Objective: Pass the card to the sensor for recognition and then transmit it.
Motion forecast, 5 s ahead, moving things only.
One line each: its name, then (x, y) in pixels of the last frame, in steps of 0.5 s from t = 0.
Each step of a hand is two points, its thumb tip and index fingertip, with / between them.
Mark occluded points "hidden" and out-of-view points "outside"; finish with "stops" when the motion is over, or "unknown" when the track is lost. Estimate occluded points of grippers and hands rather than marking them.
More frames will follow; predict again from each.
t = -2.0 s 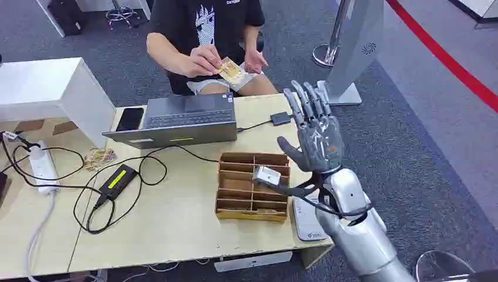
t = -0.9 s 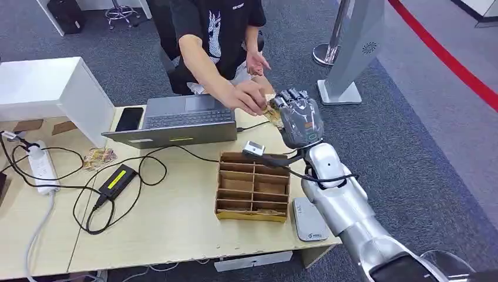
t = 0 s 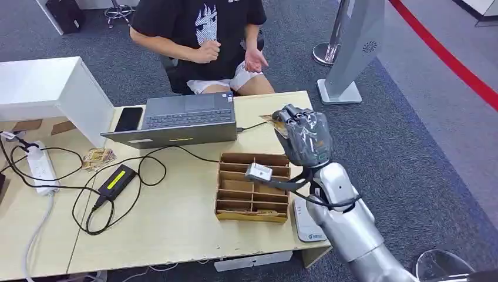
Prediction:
yellow printed card: (275, 123) (300, 175) (305, 194) (304, 200) (303, 205) (303, 211) (300, 195) (295, 159) (273, 119) (244, 92) (233, 89)
gray robot hand: (278, 129)/(275, 117) (300, 182)/(297, 169) (307, 201)/(304, 189) (305, 205)/(303, 193) (303, 209)/(302, 198) (301, 213)/(300, 203) (300, 198)/(298, 188) (297, 164)/(293, 152) (276, 122)/(272, 110) (248, 94)/(244, 83) (235, 93)/(230, 82)
human hand on the left: (219, 44)/(217, 51) (193, 50)/(191, 55) (169, 47)/(167, 53) (157, 42)/(155, 48) (146, 37)/(143, 43) (134, 32)/(131, 38) (138, 34)/(136, 42) (136, 33)/(136, 43) (127, 30)/(127, 40) (140, 37)/(141, 48) (171, 50)/(174, 61)
human hand on the right: (267, 65)/(259, 72) (235, 40)/(238, 55) (233, 43)/(237, 52) (217, 38)/(221, 47) (201, 33)/(205, 42) (185, 29)/(189, 37) (188, 27)/(193, 37) (192, 16)/(197, 26) (192, 4)/(198, 13) (201, 14)/(207, 22) (224, 36)/(230, 43)

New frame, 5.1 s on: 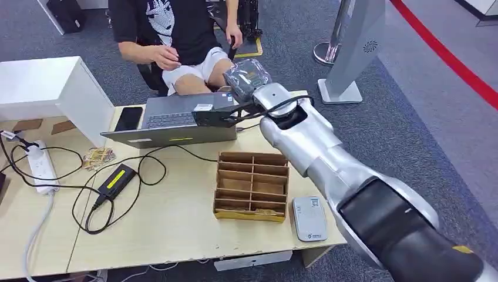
yellow printed card: (230, 88) hidden hidden hidden hidden hidden hidden hidden (205, 52) (197, 76) hidden
gray robot hand: (233, 93)/(227, 82) (229, 94)/(217, 70) (224, 96)/(207, 58) (230, 104)/(211, 55) (247, 121)/(232, 62) (268, 200)/(263, 160) (266, 236)/(252, 197) (263, 246)/(244, 208) (264, 248)/(243, 211) (263, 249)/(242, 209) (260, 246)/(242, 204)
human hand on the left: (177, 53)/(181, 64) (189, 45)/(192, 55) (201, 38)/(203, 46) (208, 34)/(210, 42) (216, 36)/(218, 43) (219, 28)/(223, 34) (224, 26)/(228, 32) (218, 38)/(222, 44) (203, 53)/(206, 60) (191, 59)/(194, 72) (189, 69)/(188, 82)
human hand on the right: (229, 40)/(234, 48) (220, 37)/(223, 45) (210, 34)/(213, 42) (207, 33)/(208, 42) (212, 35)/(214, 45) (212, 27)/(219, 37) (215, 26)/(222, 35) (211, 37)/(214, 46) (202, 51)/(201, 61) (197, 64)/(197, 76) (203, 74)/(203, 84)

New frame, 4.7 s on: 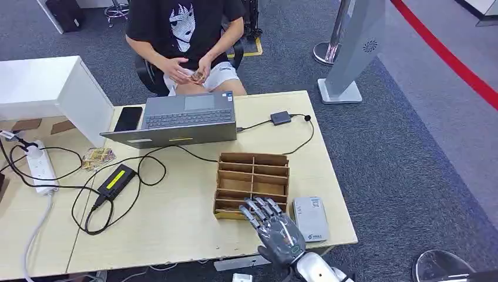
gray robot hand: (261, 249)/(241, 208) (259, 244)/(243, 202) (258, 238)/(244, 196) (260, 233)/(250, 196) (263, 228)/(255, 197) (266, 223)/(261, 198) (264, 218)/(261, 202) (263, 209)/(261, 199) (261, 189)/(261, 180) (251, 141)/(251, 131) (229, 106)/(228, 94)
human hand on the left: (188, 60)/(191, 76) (189, 74)/(187, 86) (191, 89)/(183, 96) (192, 89)/(184, 96) (193, 89)/(184, 96) (194, 90)/(185, 97) (194, 90)/(185, 97) (193, 84)/(187, 93) (193, 67)/(194, 81) (199, 49)/(205, 65) (209, 70)/(210, 84)
human hand on the right: (198, 71)/(197, 82) (207, 76)/(208, 86) (215, 81)/(219, 90) (217, 82)/(221, 91) (218, 82)/(223, 91) (220, 83)/(226, 91) (220, 82)/(225, 91) (219, 82)/(223, 91) (218, 81)/(222, 91) (218, 82)/(222, 91) (221, 76)/(225, 85)

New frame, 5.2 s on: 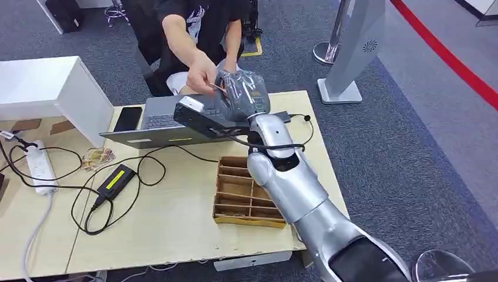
yellow printed card: (219, 87) hidden (205, 67) (207, 72) (209, 71) hidden hidden hidden hidden hidden hidden
gray robot hand: (220, 95)/(219, 82) (195, 95)/(197, 69) (247, 116)/(272, 70) (338, 143)/(351, 122) (378, 236)/(385, 214) outside outside outside outside outside outside
human hand on the left: (213, 80)/(212, 90) (216, 68)/(223, 72) (205, 66)/(207, 73) (207, 69)/(210, 79) (209, 67)/(215, 78) (208, 52)/(215, 61) (199, 46)/(204, 52) (194, 44)/(198, 51) (200, 44)/(205, 50) (214, 39)/(219, 45) (220, 32)/(225, 37)
human hand on the right: (223, 72)/(226, 82) (220, 70)/(223, 81) (206, 66)/(206, 73) (208, 69)/(208, 78) (210, 67)/(211, 78) (209, 51)/(210, 62) (199, 44)/(199, 54) (193, 43)/(193, 53) (198, 43)/(199, 53) (210, 37)/(214, 48) (214, 32)/(220, 43)

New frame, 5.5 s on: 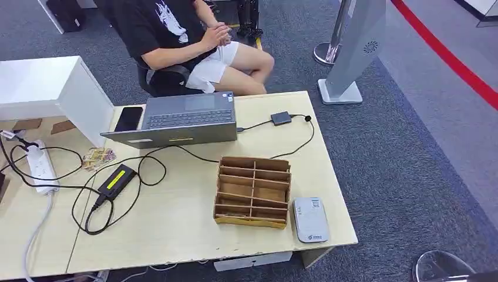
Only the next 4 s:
yellow printed card: hidden hidden (180, 55) (172, 58) (169, 62) (170, 60) (169, 63) hidden hidden
yellow printed card: hidden hidden (180, 55) (172, 58) (169, 62) (170, 60) (169, 63) hidden hidden
human hand on the left: (225, 25)/(230, 30) (207, 40)/(213, 47) (177, 51)/(181, 61) (170, 53)/(173, 63) (167, 54)/(166, 64) (168, 54)/(169, 63) (170, 59)/(168, 68) (167, 61)/(166, 72) (143, 58)/(143, 68)
human hand on the right: (217, 27)/(226, 37) (205, 42)/(208, 53) (184, 56)/(178, 67) (175, 57)/(170, 70) (173, 60)/(168, 72) (174, 59)/(168, 71) (173, 62)/(169, 74) (168, 63)/(164, 75) (142, 58)/(141, 69)

